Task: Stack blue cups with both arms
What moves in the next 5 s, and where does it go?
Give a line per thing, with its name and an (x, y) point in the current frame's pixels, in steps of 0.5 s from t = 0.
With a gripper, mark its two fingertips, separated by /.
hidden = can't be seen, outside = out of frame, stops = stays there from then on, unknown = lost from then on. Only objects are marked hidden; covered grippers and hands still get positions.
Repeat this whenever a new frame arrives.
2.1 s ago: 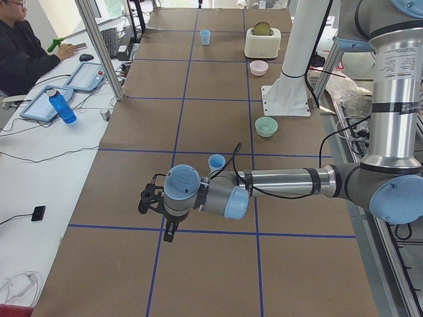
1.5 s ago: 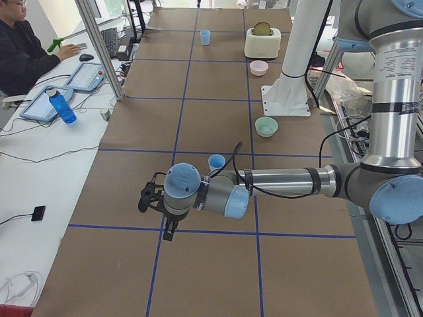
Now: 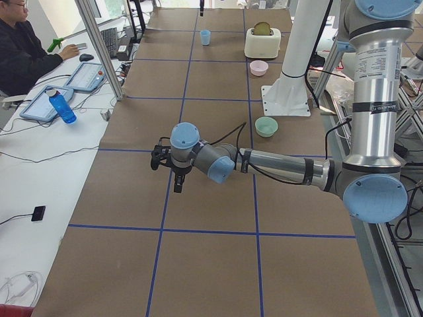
light blue cup: hidden hidden hidden (217, 164) (217, 164) (217, 164) (217, 165) (217, 166) (214, 151) (211, 133) (208, 113)
robot's left gripper: (178, 189)/(182, 169) (196, 173)/(199, 155) (210, 170)/(211, 153) (211, 175)/(213, 159) (213, 177)/(215, 161) (216, 178)/(217, 163) (216, 177)/(218, 165) (217, 171)/(217, 171) (216, 160)/(216, 160) (207, 132)/(207, 131) (203, 110)/(203, 110)
robot's right gripper: (202, 15)/(202, 10) (203, 17)/(203, 11) (203, 18)/(203, 12) (203, 18)/(203, 12) (202, 18)/(202, 12) (202, 18)/(202, 12) (202, 18)/(201, 12) (201, 18)/(201, 12) (202, 19)/(203, 13) (204, 23)/(204, 17) (203, 26)/(203, 20)

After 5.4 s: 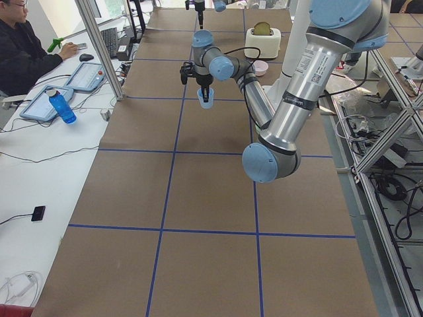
light blue cup: hidden hidden hidden hidden hidden hidden (196, 34) (194, 35) (190, 37) stops
robot's left gripper: (206, 102)/(206, 101) (207, 96)/(207, 95) (207, 95)/(207, 95) (207, 95)/(207, 95) (207, 95)/(207, 95) (207, 95)/(207, 94) (206, 93)/(206, 92) (208, 96)/(208, 95) stops
robot's right gripper: (202, 28)/(202, 22) (203, 29)/(203, 23) (204, 31)/(204, 25) (205, 32)/(205, 26) (205, 33)/(204, 29) (203, 32)/(203, 32) (200, 30)/(200, 30) (192, 28)/(192, 27) (188, 30)/(188, 30) stops

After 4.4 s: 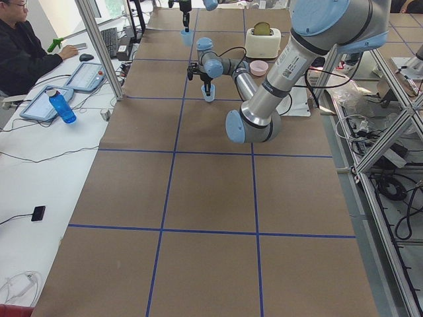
light blue cup: (187, 38) (187, 38) (187, 38) (185, 39) hidden hidden hidden (208, 75) (208, 78) (209, 81) (210, 82)
robot's left gripper: (209, 96)/(209, 96) (209, 97)/(209, 97) (209, 97)/(209, 93) (207, 96)/(209, 84) (195, 104)/(199, 91) (184, 126)/(191, 113) (180, 140)/(190, 126) (180, 145)/(189, 130) stops
robot's right gripper: (187, 31)/(187, 31) (187, 31)/(187, 31) (187, 31)/(187, 31) (186, 34)/(186, 34) (193, 45)/(193, 45) (201, 55)/(201, 55) (207, 65)/(207, 64) (211, 71)/(211, 71) (210, 74)/(210, 74) stops

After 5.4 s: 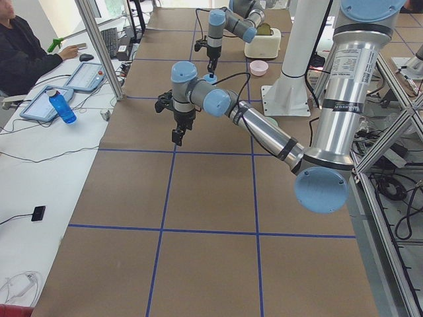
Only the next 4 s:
light blue cup: (210, 83) hidden hidden hidden hidden hidden (210, 92) stops
robot's left gripper: (179, 145)/(189, 130) (179, 145)/(189, 131) (179, 145)/(189, 131) (180, 145)/(189, 130) (177, 149)/(188, 135) (174, 167)/(185, 150) (173, 176)/(183, 157) (172, 180)/(181, 161) (173, 194)/(182, 174)
robot's right gripper: (212, 77)/(212, 77) (212, 77)/(212, 77) (212, 77)/(212, 77) (209, 79)/(212, 74) (196, 66)/(199, 59) (185, 43)/(186, 36) (180, 26)/(179, 19) (182, 12)/(181, 6) (183, 6)/(182, 0)

